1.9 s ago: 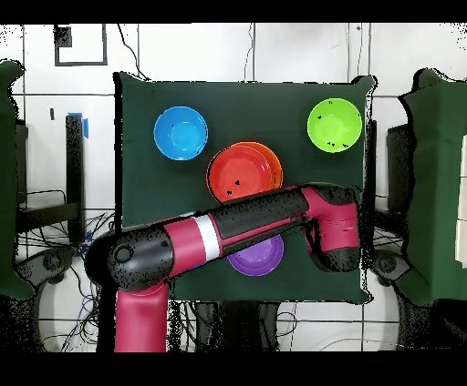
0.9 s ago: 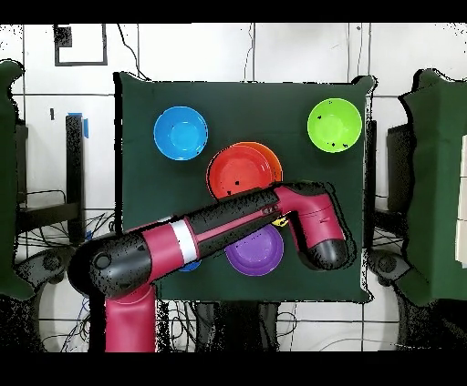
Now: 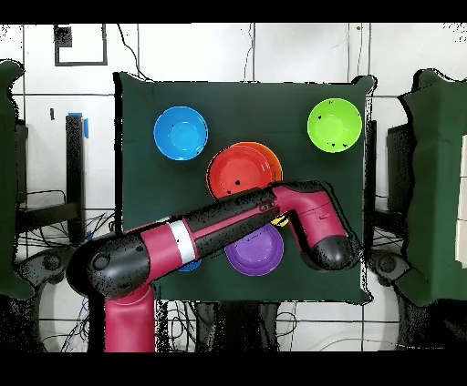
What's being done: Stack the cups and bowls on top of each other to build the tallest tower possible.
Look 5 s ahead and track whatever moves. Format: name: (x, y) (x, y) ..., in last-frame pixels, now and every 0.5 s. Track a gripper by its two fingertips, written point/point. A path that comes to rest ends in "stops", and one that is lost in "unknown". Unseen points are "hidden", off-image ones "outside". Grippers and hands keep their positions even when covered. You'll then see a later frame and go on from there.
lime green cup: hidden hidden hidden (295, 254) (277, 260) (264, 269) (249, 275) (232, 277) (221, 275) hidden hidden
gripper: (315, 236)/(315, 236) (313, 239)/(313, 239) (304, 240)/(304, 240) (293, 241)/(293, 241) (276, 246)/(276, 246) (264, 255)/(264, 255) (253, 261)/(253, 261) (236, 264)/(236, 264) (222, 259)/(222, 259) (219, 258)/(219, 258) (217, 259)/(217, 259)

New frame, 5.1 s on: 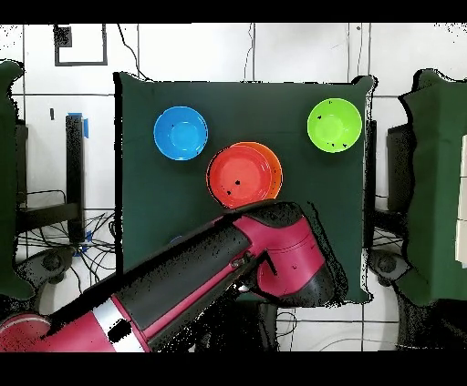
lime green cup: hidden hidden hidden hidden hidden (205, 227) (196, 210) (189, 200) (185, 194) (188, 193) (192, 192)
gripper: (216, 258)/(216, 258) (211, 246)/(211, 246) (215, 242)/(215, 242) (215, 239)/(215, 239) (209, 233)/(209, 233) (203, 209)/(203, 209) (198, 197)/(198, 197) (191, 187)/(191, 187) (188, 180)/(188, 180) (190, 179)/(190, 179) (193, 179)/(193, 179)

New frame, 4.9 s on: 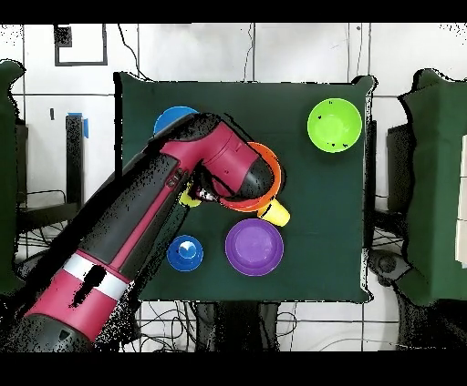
lime green cup: (191, 192) (194, 189) (197, 188) (199, 187) (190, 190) (168, 192) (160, 192) (158, 189) (150, 181) (144, 169) (156, 161)
gripper: (193, 179)/(193, 179) (197, 175)/(197, 175) (199, 173)/(199, 173) (202, 174)/(202, 174) (187, 179)/(187, 179) (165, 179)/(165, 179) (161, 180)/(161, 180) (162, 177)/(162, 177) (156, 169)/(156, 169) (151, 156)/(151, 156) (159, 147)/(159, 147)

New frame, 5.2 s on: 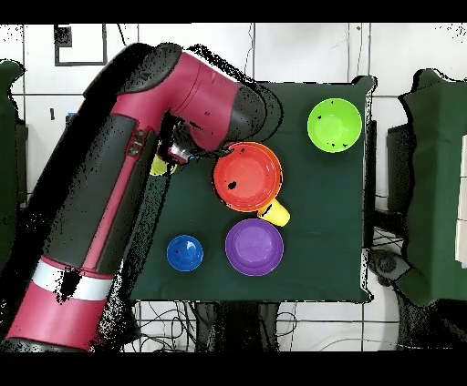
lime green cup: (161, 157) (169, 153) (174, 148) (186, 145) (199, 142) (207, 137) (218, 136) (233, 138) (238, 136) (237, 129) (235, 123)
gripper: (166, 143)/(166, 143) (174, 138)/(174, 138) (177, 133)/(177, 133) (195, 131)/(195, 131) (206, 123)/(206, 123) (214, 122)/(214, 122) (227, 122)/(227, 122) (243, 123)/(243, 123) (245, 123)/(245, 123) (244, 112)/(244, 112) (242, 106)/(242, 106)

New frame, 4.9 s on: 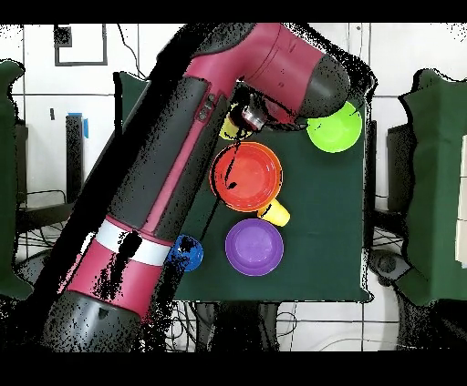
lime green cup: (236, 122) (233, 125) (241, 128) (242, 132) (243, 132) (244, 132) hidden hidden hidden hidden hidden
gripper: (243, 106)/(243, 106) (244, 109)/(244, 109) (245, 116)/(245, 116) (243, 121)/(243, 121) (240, 122)/(240, 122) (240, 123)/(240, 123) (242, 123)/(242, 123) (244, 127)/(244, 127) (248, 135)/(248, 135) (251, 144)/(251, 144) (253, 149)/(253, 149)

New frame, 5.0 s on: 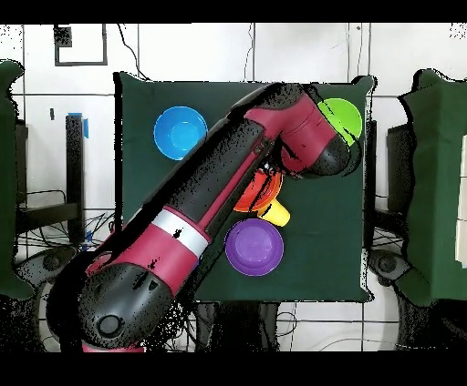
gripper: (253, 149)/(253, 149) (253, 152)/(253, 152) (253, 152)/(253, 152) (252, 151)/(252, 151) (251, 153)/(251, 153) (251, 157)/(251, 157) (252, 159)/(252, 159) (251, 160)/(251, 160) (249, 159)/(249, 159) stops

